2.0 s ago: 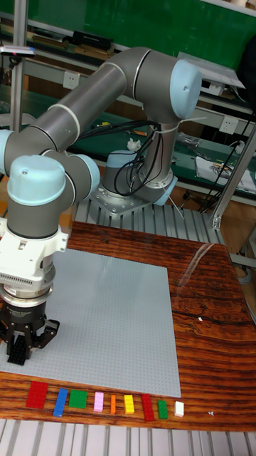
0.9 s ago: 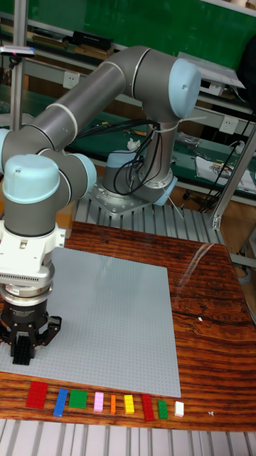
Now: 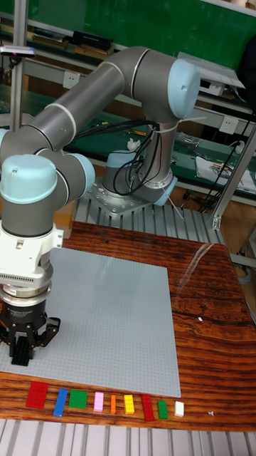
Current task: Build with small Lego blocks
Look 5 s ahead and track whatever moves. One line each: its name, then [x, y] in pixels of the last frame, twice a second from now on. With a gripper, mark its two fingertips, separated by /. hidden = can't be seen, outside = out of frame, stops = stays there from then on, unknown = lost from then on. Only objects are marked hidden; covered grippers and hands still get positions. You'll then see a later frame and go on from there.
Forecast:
black two-finger gripper: [11, 356]/[31, 358] [11, 356]/[33, 358] [11, 356]/[34, 358] [11, 355]/[33, 357] [10, 354]/[32, 356] [11, 353]/[31, 356] [12, 353]/[31, 355] [12, 353]/[32, 355] [12, 352]/[33, 354] stops

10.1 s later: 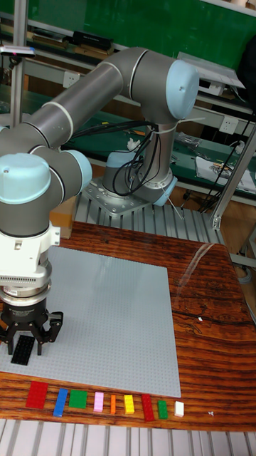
black two-finger gripper: [10, 354]/[39, 355] [10, 354]/[39, 354] [11, 354]/[40, 355] [11, 356]/[41, 357] [12, 357]/[41, 358] [11, 357]/[40, 357] [10, 355]/[35, 356] [16, 355]/[28, 356] [20, 355]/[24, 356] stops

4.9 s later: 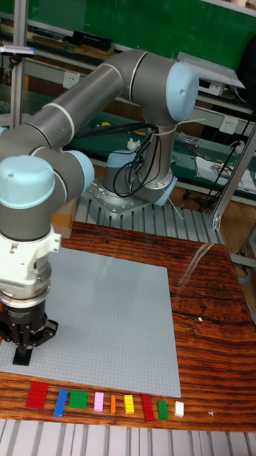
black Lego plate: [24, 351] [17, 343] [9, 336] [3, 330] [3, 330] [3, 330] [3, 330] [3, 330] [2, 329] stops
black two-finger gripper: [21, 357]/[24, 358] [13, 347]/[19, 348] [6, 337]/[13, 339] [0, 329]/[10, 331] [0, 329]/[15, 331] [0, 329]/[16, 332] [0, 329]/[15, 332] [0, 330]/[13, 332] [0, 330]/[11, 333] [0, 330]/[10, 333] [0, 331]/[8, 333]

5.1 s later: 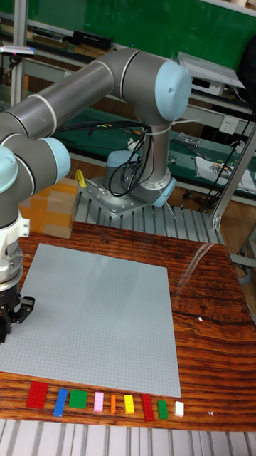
black Lego plate: [0, 329] [1, 335] [1, 339] [0, 340] stops
black two-finger gripper: [0, 331]/[8, 333] [0, 336]/[10, 340] [0, 341]/[12, 345] [3, 341]/[17, 344] [5, 340]/[19, 343] [3, 340]/[14, 342] [1, 340]/[10, 342] [0, 340]/[8, 343] stops

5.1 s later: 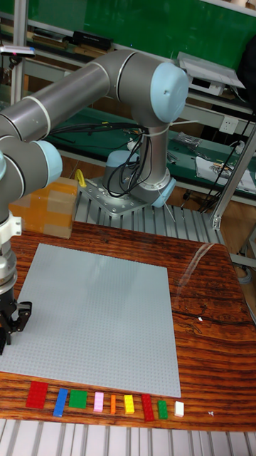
black Lego plate: [0, 341] [0, 341] [0, 341] [0, 341] [1, 342] [5, 343] [9, 345] [13, 345] [22, 346] [27, 346] [27, 346]
black two-finger gripper: [0, 342]/[9, 344] [0, 343]/[7, 345] [0, 343]/[5, 346] [0, 344]/[4, 347] [0, 346]/[6, 348] [0, 347]/[11, 350] [0, 349]/[17, 352] [4, 350]/[22, 353] [12, 350]/[31, 353] [18, 351]/[37, 353] [18, 351]/[37, 353]

